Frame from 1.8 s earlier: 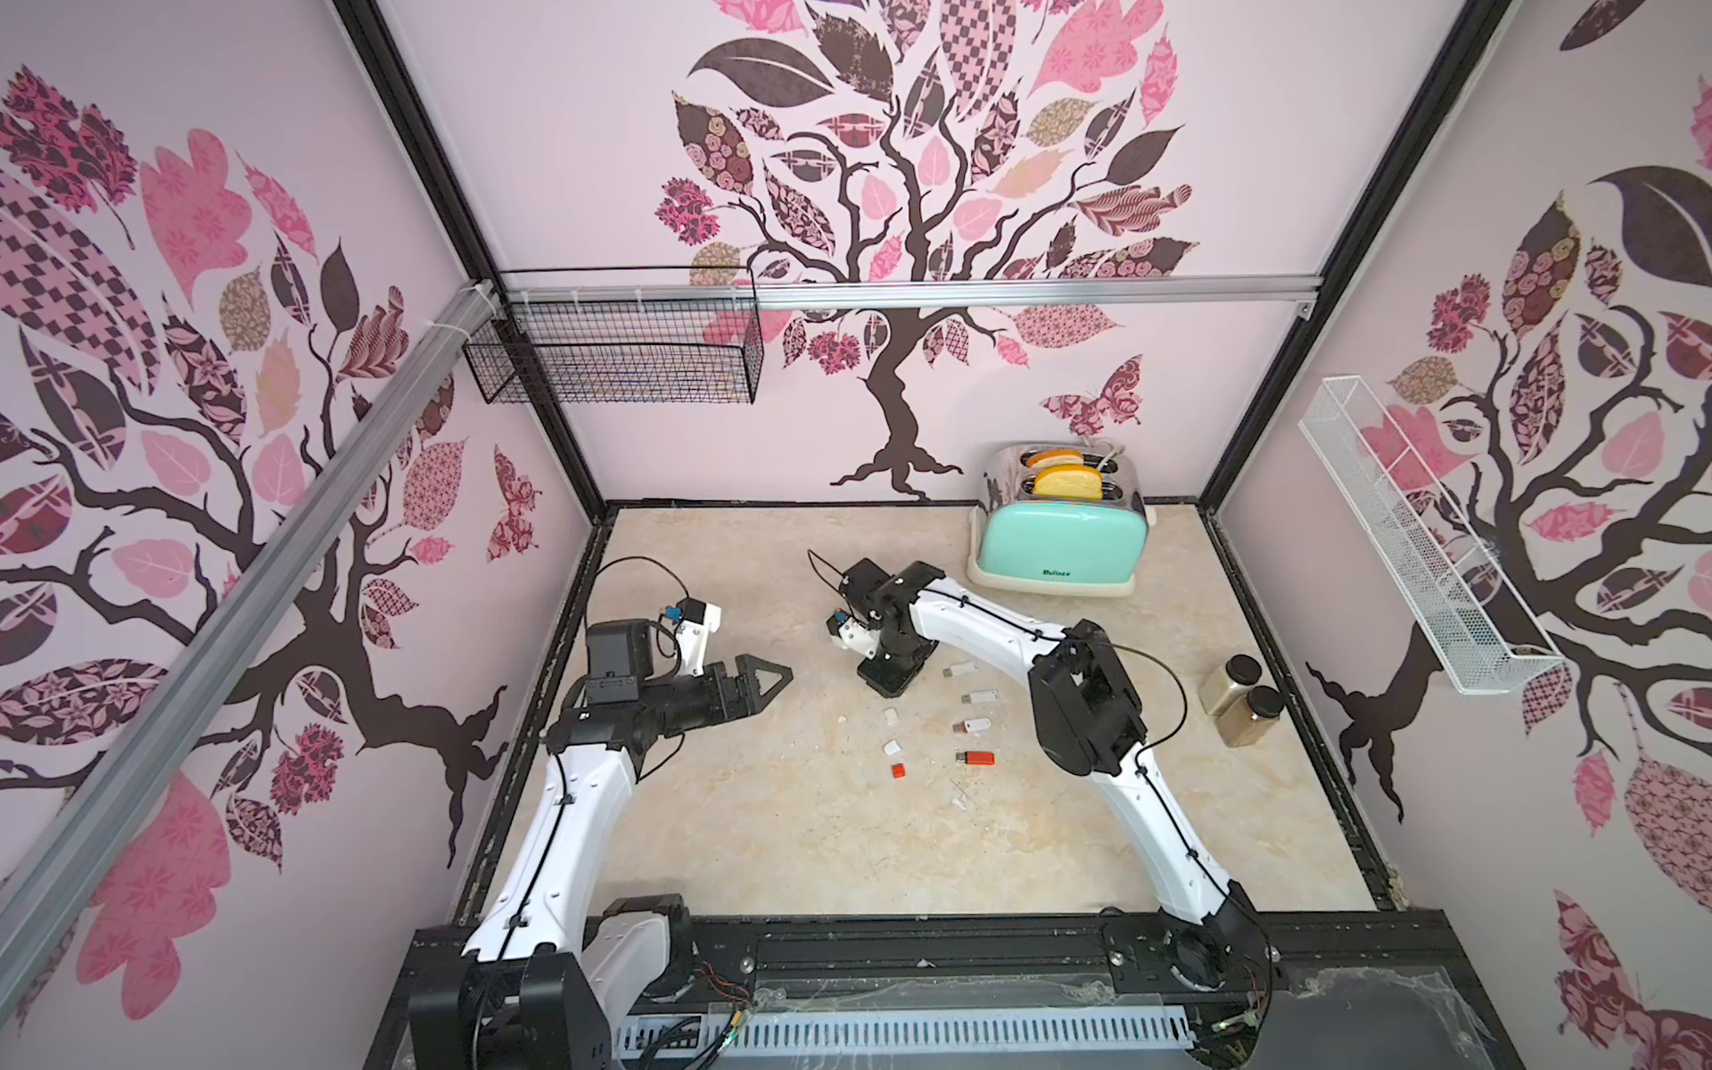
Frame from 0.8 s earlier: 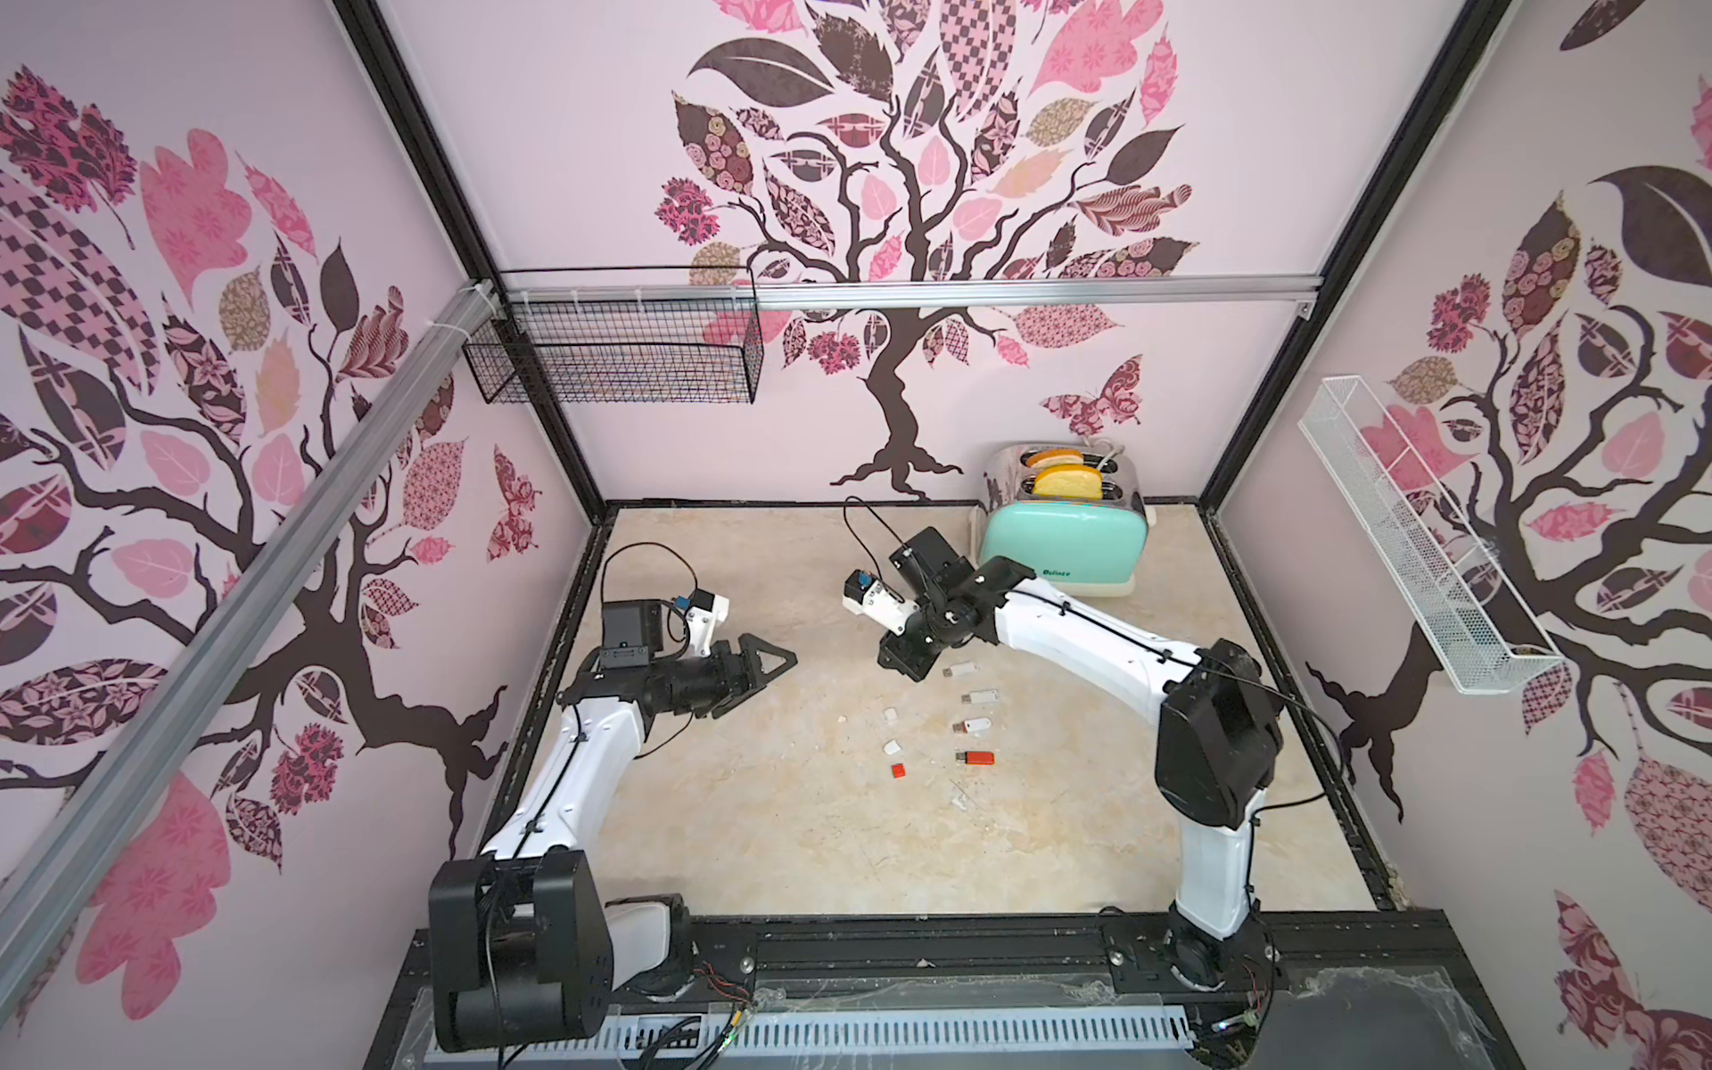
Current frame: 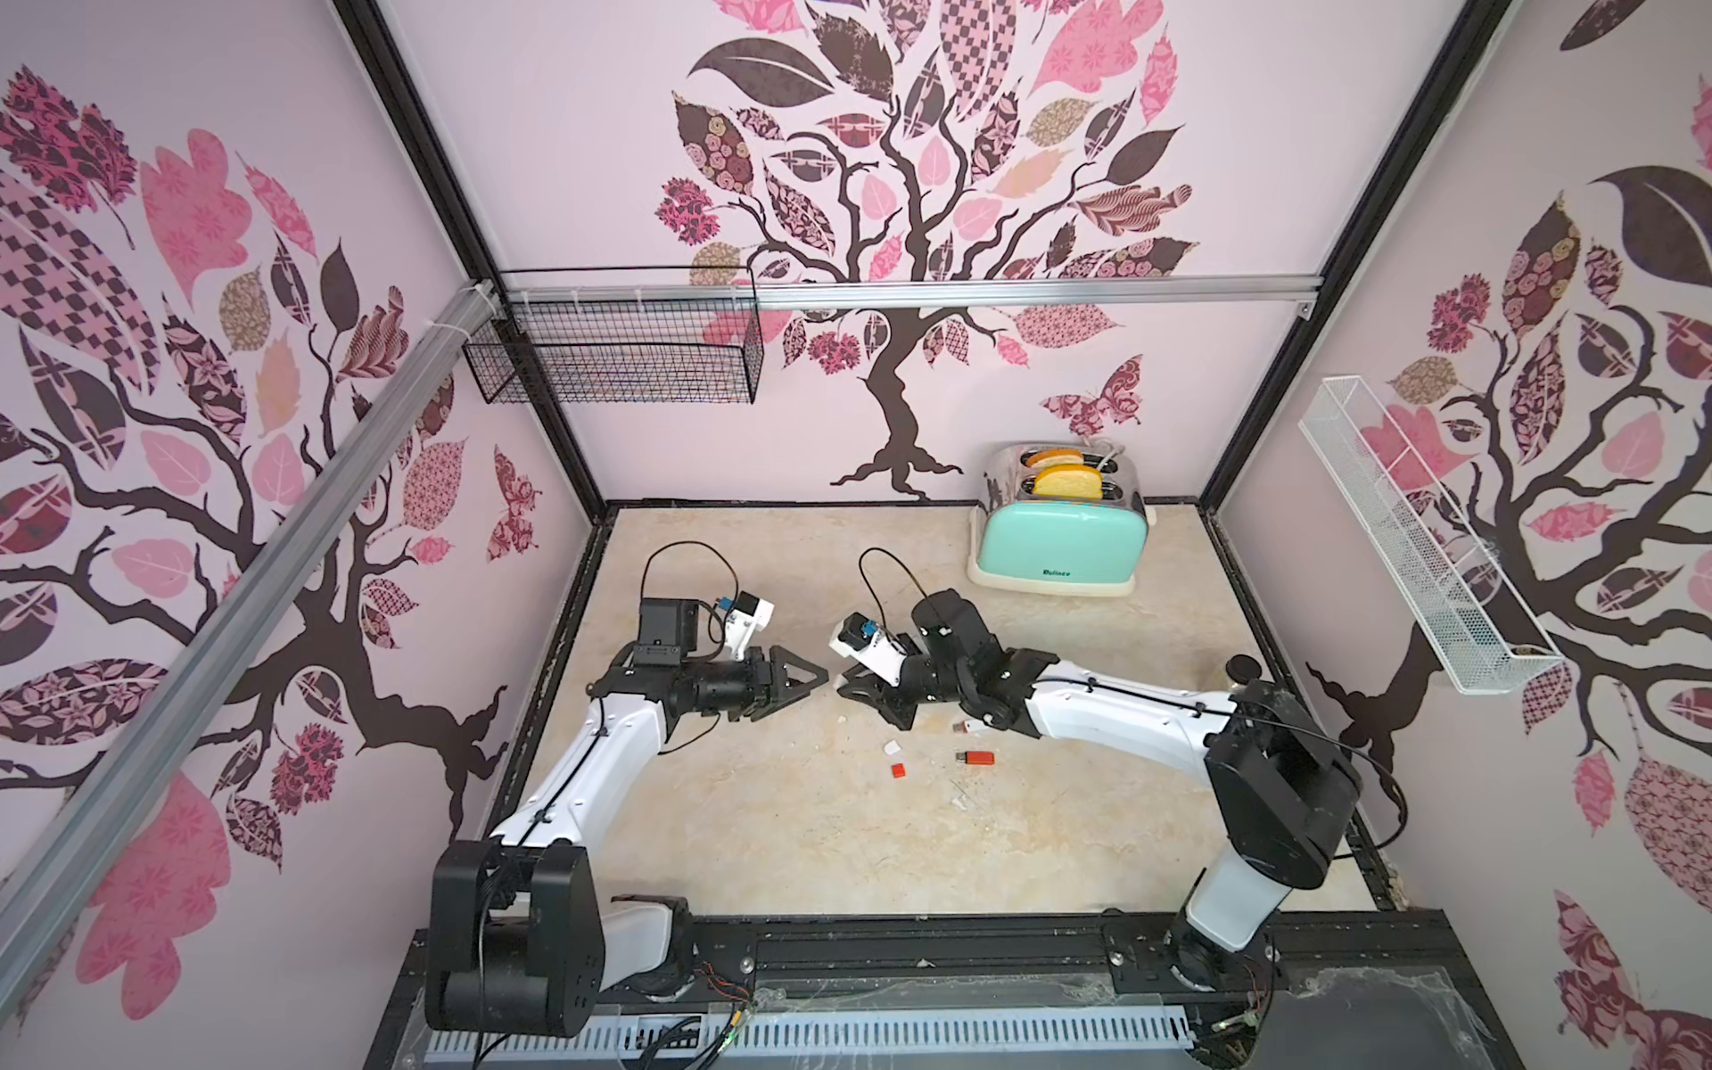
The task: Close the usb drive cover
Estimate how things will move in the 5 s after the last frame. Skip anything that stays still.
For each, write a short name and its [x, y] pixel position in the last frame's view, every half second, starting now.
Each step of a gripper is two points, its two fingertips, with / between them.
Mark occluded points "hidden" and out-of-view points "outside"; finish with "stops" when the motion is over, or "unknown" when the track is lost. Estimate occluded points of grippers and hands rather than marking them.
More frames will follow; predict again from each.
robot's right gripper: [839, 692]/[842, 683] [825, 697]/[827, 688] [823, 700]/[826, 691] [823, 702]/[827, 687] [878, 689]/[898, 655] [911, 674]/[949, 644] [914, 671]/[955, 650] [919, 671]/[958, 656] [930, 682]/[965, 668] [946, 688]/[967, 679] [948, 687]/[962, 680]

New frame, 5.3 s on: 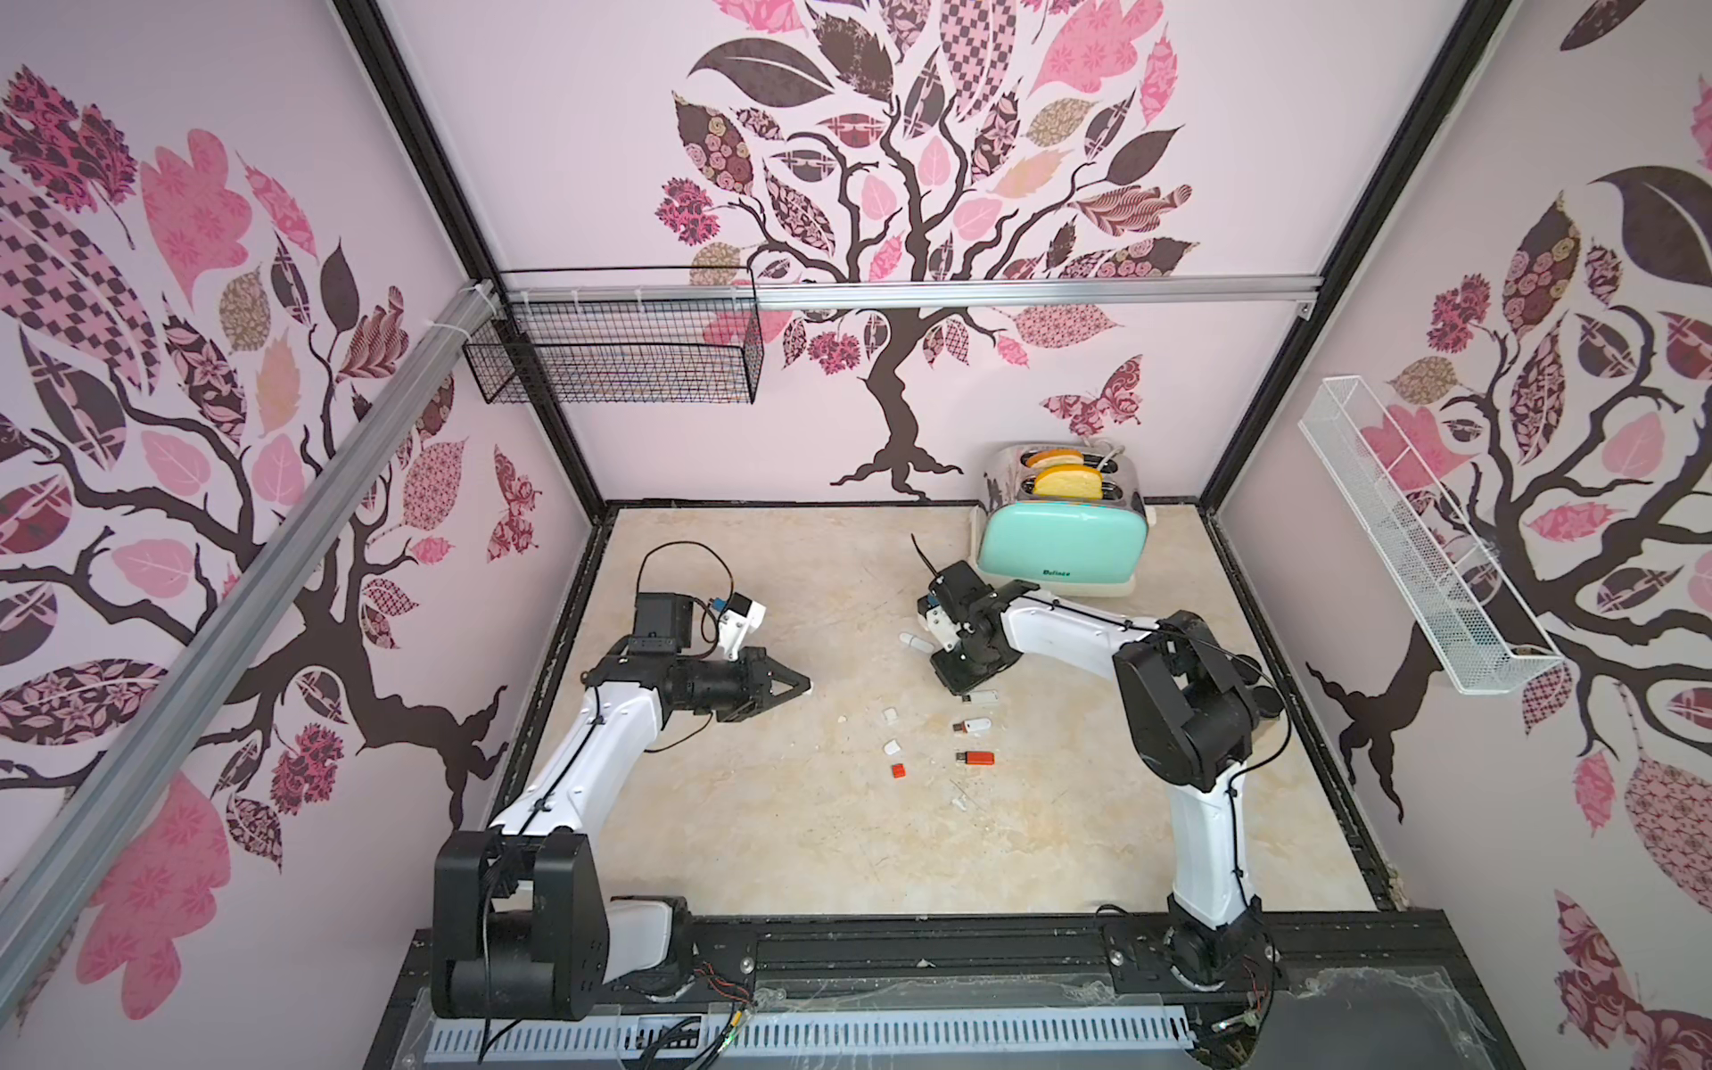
robot's right gripper: [949, 685]/[958, 679] [948, 683]/[955, 679] [908, 673]/[914, 667] [858, 700]/[863, 693] [831, 695]/[835, 687] [817, 701]/[820, 693] stops

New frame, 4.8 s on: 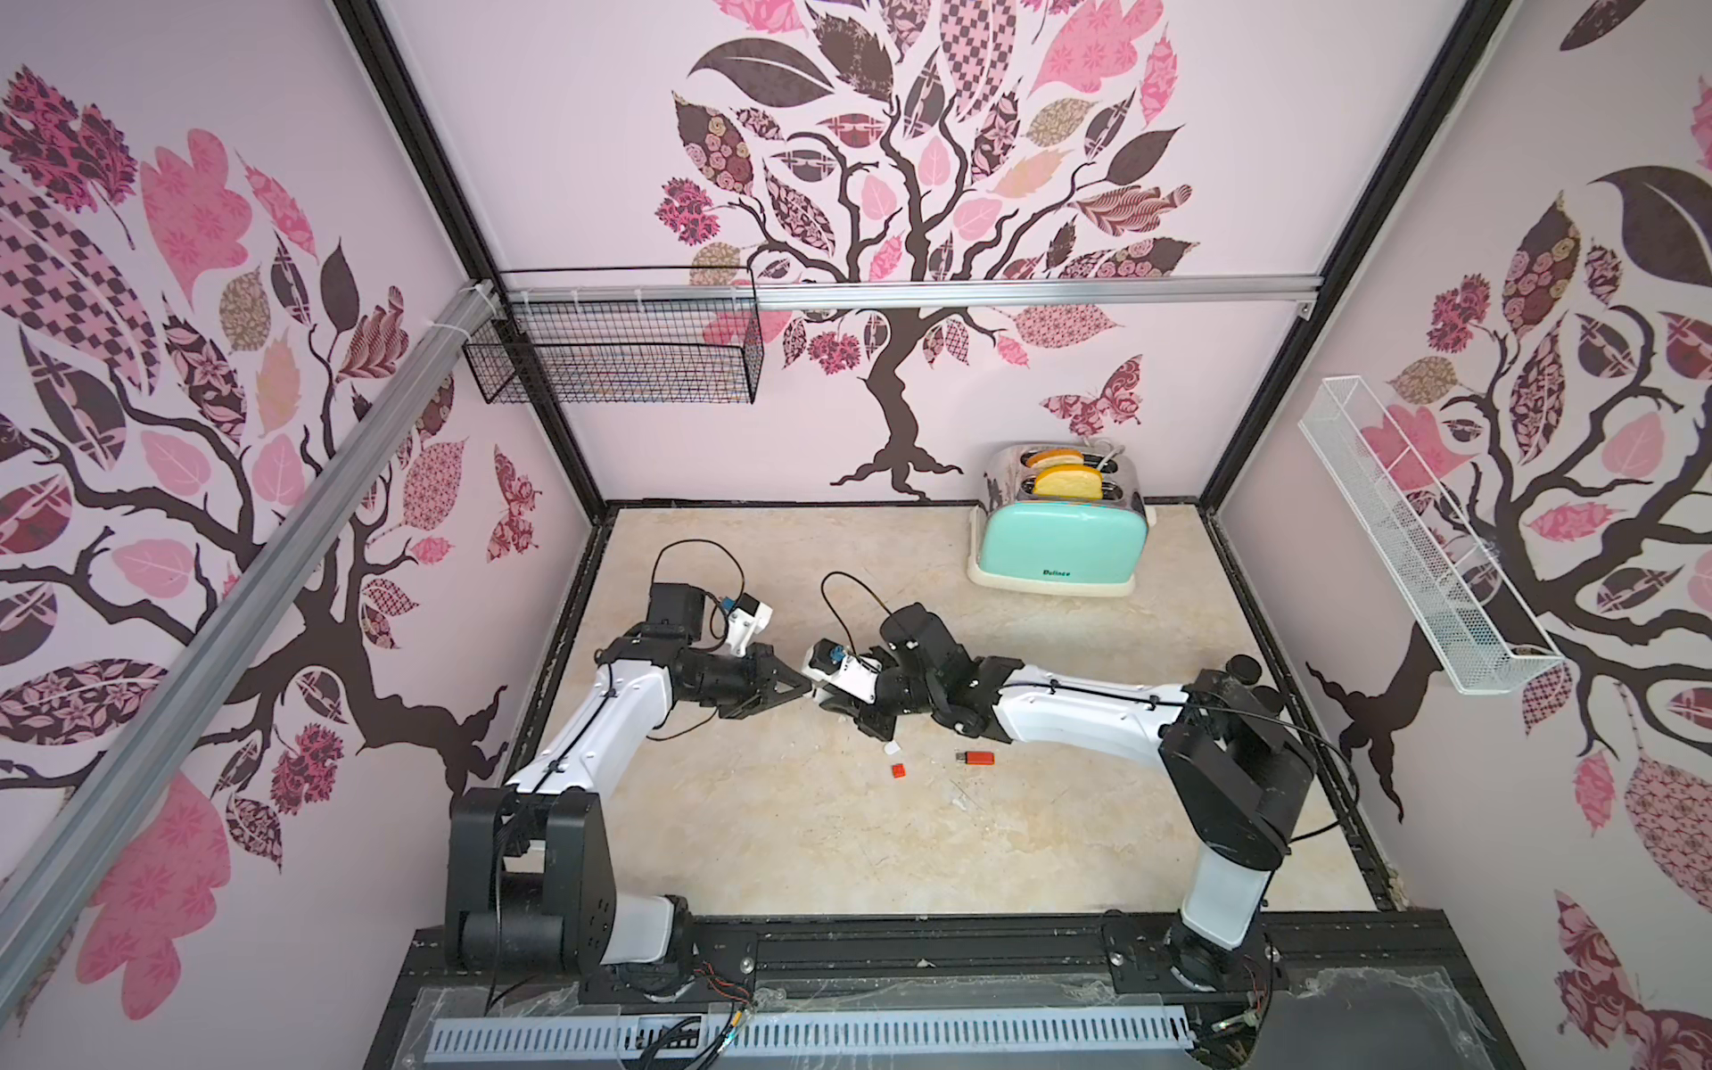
white usb drive: [819, 690] [819, 688] [814, 686] [809, 683] [808, 680] [866, 664] [902, 663] [911, 670] stops
white usb cap: [810, 687] [810, 686] [807, 683] [804, 681] [801, 677] [858, 662] [891, 660] [901, 668] stops
robot's left gripper: [805, 689]/[809, 687] [807, 692]/[811, 690] [801, 685]/[805, 683] [800, 681]/[804, 679] [791, 691]/[806, 685] [750, 693]/[784, 683] [735, 699]/[780, 688] stops
robot's right gripper: [821, 706]/[824, 696] [819, 705]/[821, 696] [808, 698]/[810, 690] [805, 694]/[808, 685] [805, 691]/[807, 682] [872, 661]/[874, 652] [897, 651]/[899, 642] [914, 673]/[915, 664] [922, 683]/[923, 675] [917, 680]/[918, 672] [916, 697]/[923, 655]

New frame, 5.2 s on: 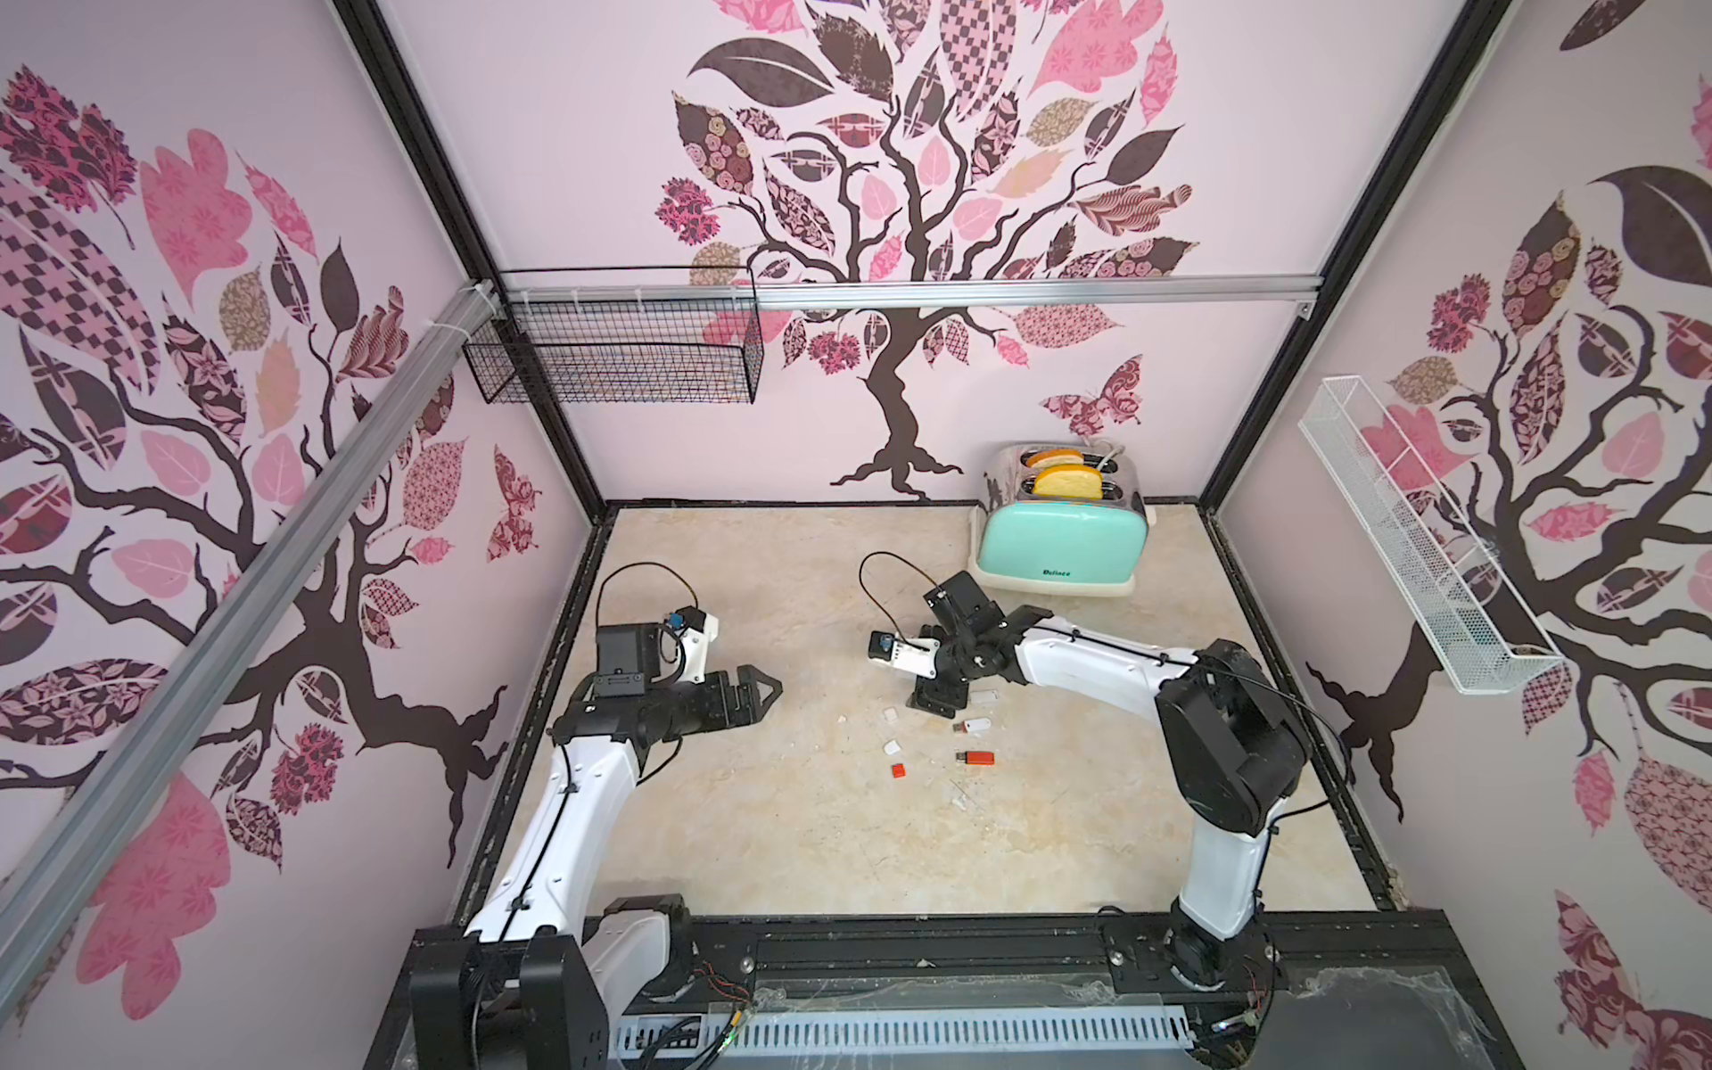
white usb cap: [891, 717] [891, 717] [891, 717] [891, 717] [891, 717] [890, 716] [888, 714] [885, 711] [876, 707] [845, 695] [814, 684]
robot's left gripper: [726, 698]/[779, 688] [726, 698]/[779, 687] [727, 698]/[779, 687] [727, 698]/[779, 687] [726, 697]/[779, 687] [725, 697]/[778, 686] [726, 697]/[778, 686] [728, 698]/[780, 686] [748, 691]/[789, 668] [762, 695]/[792, 669] [791, 692]/[810, 675]
robot's right gripper: [910, 705]/[917, 659] [904, 722]/[908, 686] [897, 729]/[900, 700] [889, 729]/[892, 704] [887, 731]/[889, 710] [890, 730]/[891, 713] [891, 727]/[892, 714] [891, 724]/[891, 716] [876, 709]/[877, 701] [843, 701]/[845, 693] [812, 689]/[815, 681]

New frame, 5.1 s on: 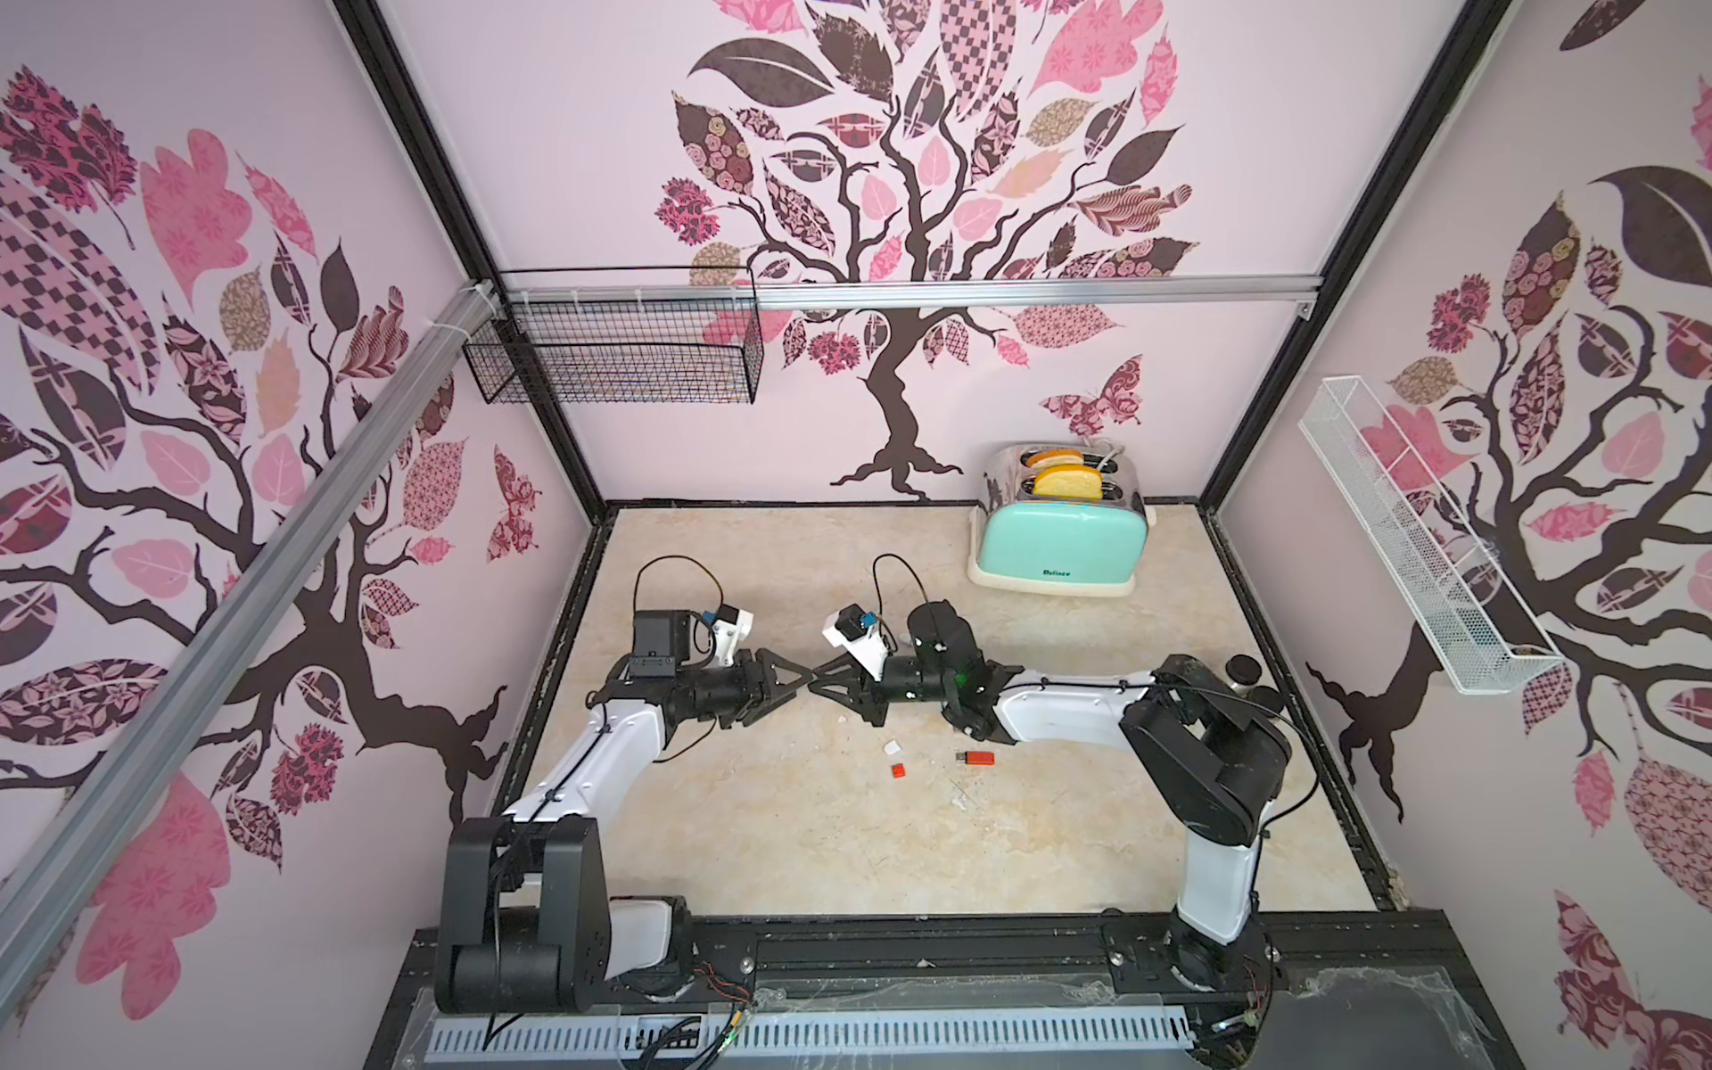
robot's left gripper: [793, 691]/[810, 674] [802, 684]/[811, 675] [805, 680]/[808, 677] [788, 679]/[791, 676] [780, 681]/[784, 678] stops
robot's right gripper: [809, 687]/[812, 679] [804, 687]/[807, 679] [804, 688]/[806, 680] [821, 703]/[833, 673] [891, 671]/[933, 633] [937, 668]/[990, 646] [931, 689]/[978, 670] [945, 702]/[982, 688] [959, 704]/[985, 693] [966, 707]/[990, 696] [976, 708]/[989, 701]

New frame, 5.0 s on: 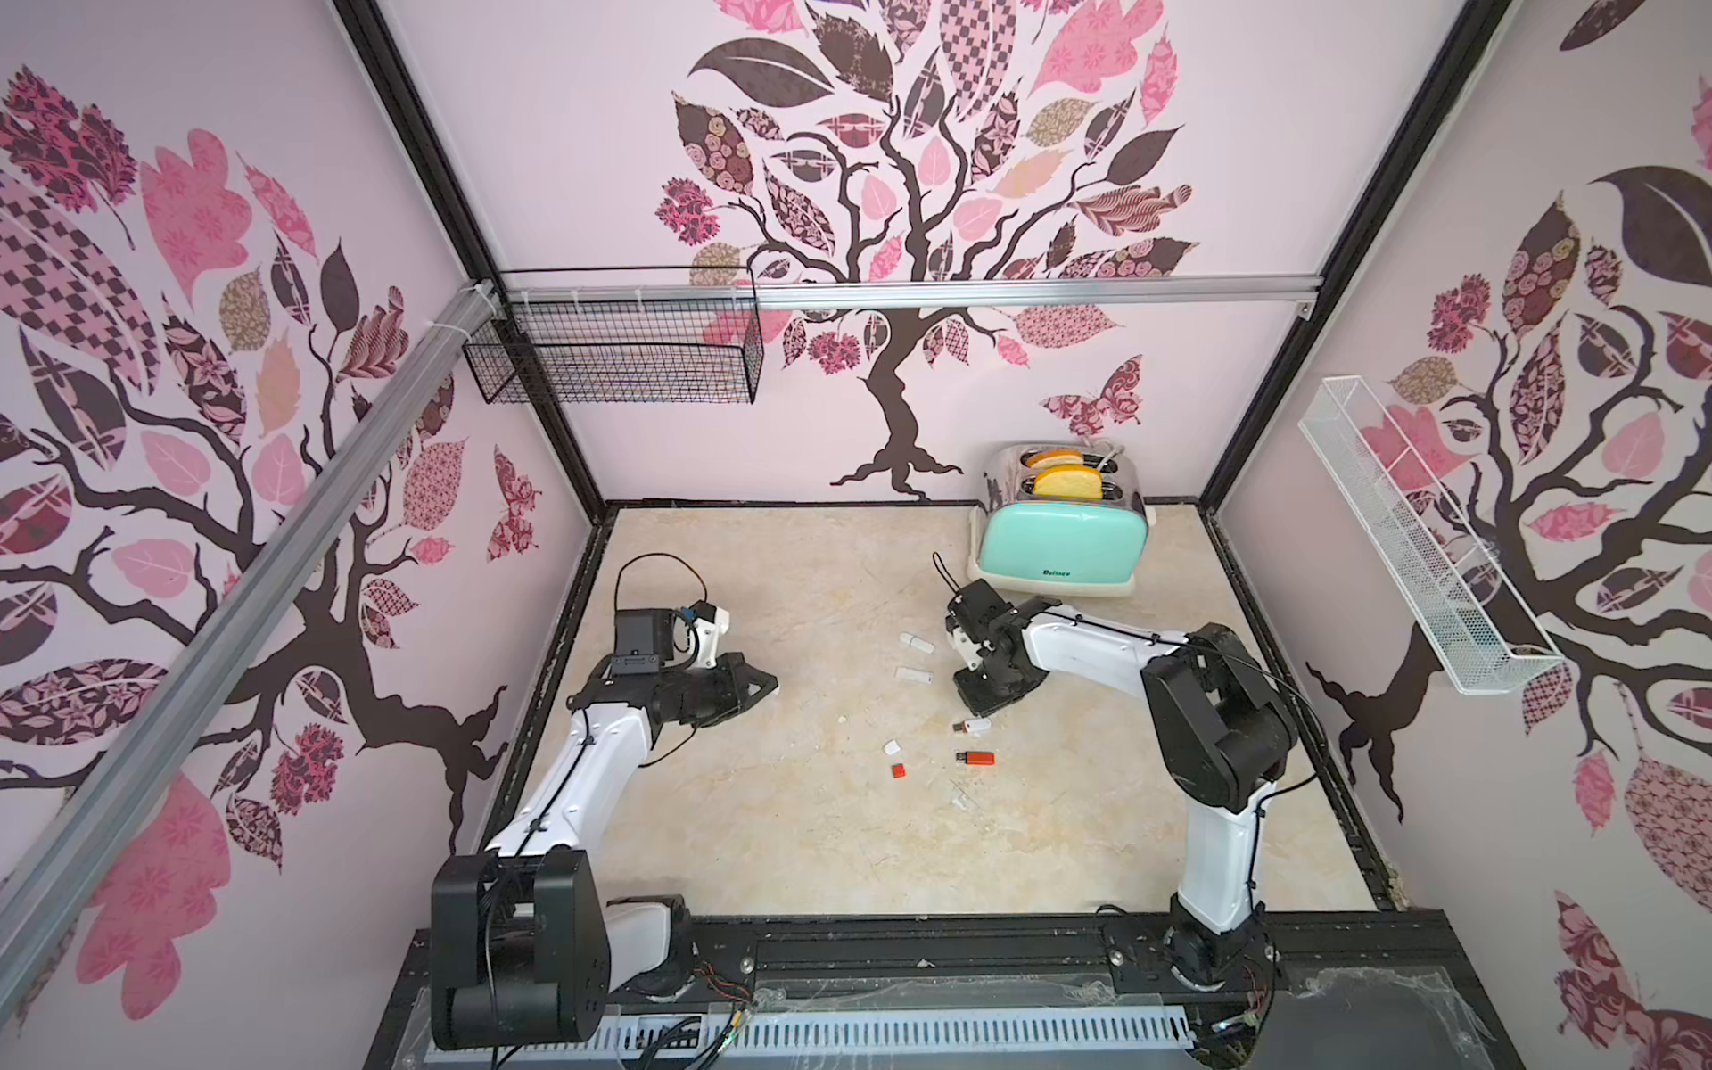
white usb drive: hidden hidden hidden [902, 710] [844, 714] [827, 712] [824, 712] [823, 708] [822, 704] stops
white usb cap: [776, 685] [773, 682] [778, 684] [792, 691] [804, 694] [810, 698] [813, 701] [814, 698] stops
robot's left gripper: [770, 685]/[774, 683] [768, 683]/[772, 681] [774, 685]/[778, 683] [786, 690]/[790, 688] [801, 694]/[805, 692] [807, 697]/[811, 695] [808, 701]/[812, 699] [814, 702]/[818, 700] [815, 699]/[818, 697] [813, 686]/[817, 685] [811, 684]/[814, 682]
robot's right gripper: [976, 708]/[989, 701] [979, 706]/[987, 702] [974, 691]/[982, 687] [900, 717]/[905, 710] [848, 731]/[851, 722] [833, 732]/[837, 723] [829, 728]/[832, 719] [829, 720]/[833, 711] [824, 719]/[828, 710] [820, 705]/[824, 697] [817, 704]/[821, 695]

